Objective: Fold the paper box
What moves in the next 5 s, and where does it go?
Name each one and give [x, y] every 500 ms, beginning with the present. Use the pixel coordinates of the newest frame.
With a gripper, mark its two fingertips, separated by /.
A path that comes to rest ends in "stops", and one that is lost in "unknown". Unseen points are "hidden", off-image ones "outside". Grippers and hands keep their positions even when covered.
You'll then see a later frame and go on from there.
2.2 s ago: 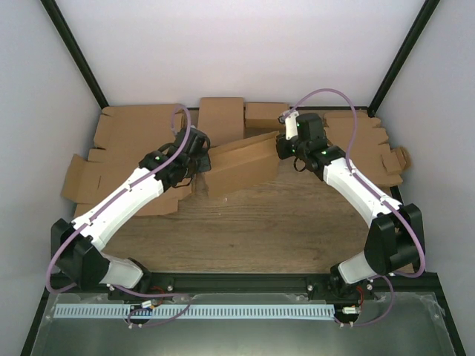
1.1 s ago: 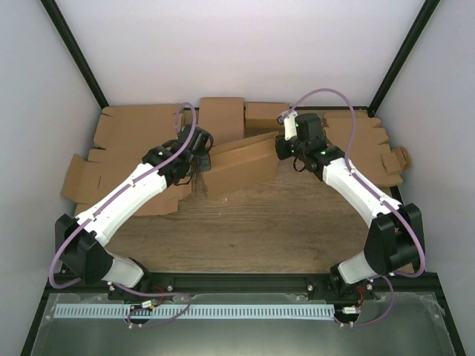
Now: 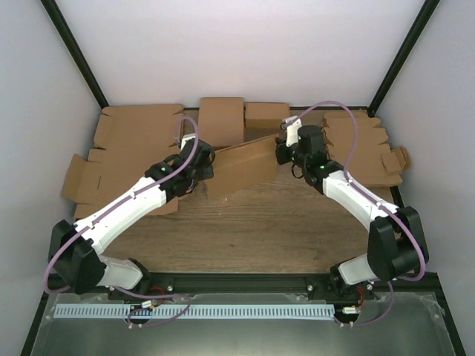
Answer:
robot's left gripper: [202, 165]/[202, 165] [202, 172]/[206, 171] [195, 172]/[212, 169] [209, 150]/[209, 150] [213, 156]/[213, 156] [216, 163]/[216, 163] [217, 163]/[217, 163] [215, 160]/[215, 160] [214, 163]/[214, 163] [214, 167]/[215, 167] [214, 168]/[214, 168]
robot's right gripper: [278, 140]/[278, 140] [278, 147]/[283, 145] [276, 147]/[290, 143] [271, 120]/[271, 120] [270, 133]/[270, 133] [270, 142]/[270, 142] [269, 141]/[269, 141] [268, 143]/[268, 143] [268, 141]/[268, 141] stops

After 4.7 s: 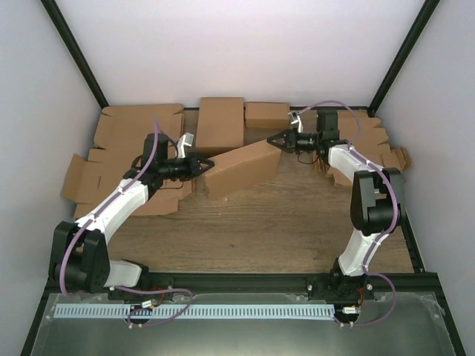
brown cardboard box: [242, 168] [241, 169] [241, 170] [243, 169] [245, 168] [246, 168] [246, 169] [247, 170] [248, 168] [238, 159] [229, 151]
robot's left gripper: [214, 164]/[214, 164] [215, 159]/[215, 159] [222, 160]/[222, 160] [220, 158]/[220, 157] [217, 165]/[217, 164] [208, 158]/[227, 159] [212, 154]/[233, 172] [220, 165]/[233, 181] [229, 170]/[240, 186] [213, 158]/[226, 173] [220, 160]/[231, 175]
robot's right gripper: [268, 141]/[268, 141] [254, 142]/[254, 142] [239, 146]/[239, 146] [257, 136]/[257, 136] [270, 141]/[270, 141] [271, 145]/[271, 145] [271, 146]/[271, 146] [272, 147]/[272, 147] [277, 139]/[285, 145] [274, 136]/[288, 149] [254, 131]/[267, 151]

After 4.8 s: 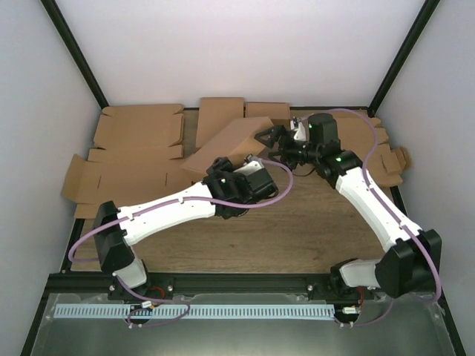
brown cardboard box: [228, 151] [230, 152] [232, 152] [236, 147] [236, 146] [234, 147] [234, 145] [233, 144] [227, 140] [218, 133] [218, 128]
robot's left gripper: [218, 159]/[230, 174] [222, 161]/[233, 176] [228, 167]/[249, 190] [192, 172]/[221, 192] [202, 175]/[221, 202] [216, 170]/[228, 197] [218, 162]/[228, 187] [220, 159]/[226, 178] [215, 156]/[221, 172] [211, 146]/[215, 161] [212, 132]/[215, 147]
robot's right gripper: [256, 136]/[269, 155] [253, 134]/[263, 150] [254, 136]/[262, 149] [260, 126]/[266, 138] [261, 123]/[267, 134] [261, 124]/[265, 135] [260, 122]/[264, 133] [260, 121]/[264, 133] [258, 116]/[265, 135] [274, 119]/[285, 137] [280, 132]/[292, 148]

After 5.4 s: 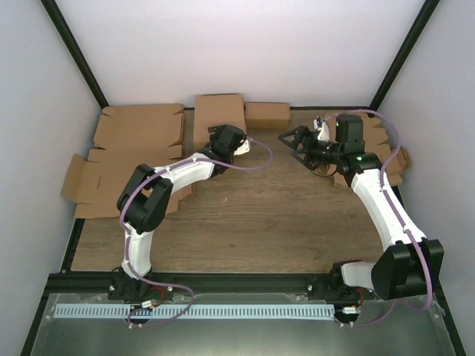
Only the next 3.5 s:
robot's left gripper: [217, 126]/[221, 150] [212, 137]/[219, 162] [203, 132]/[229, 146] [216, 167]/[216, 167] [214, 151]/[214, 151] [213, 143]/[215, 143] [189, 152]/[214, 151] [172, 193]/[196, 193]
robot's right gripper: [280, 137]/[292, 152] [280, 137]/[292, 152] [279, 137]/[292, 152] [284, 145]/[299, 158] [284, 148]/[299, 160] [284, 148]/[299, 160] [287, 158]/[306, 163] [295, 193]/[314, 195]

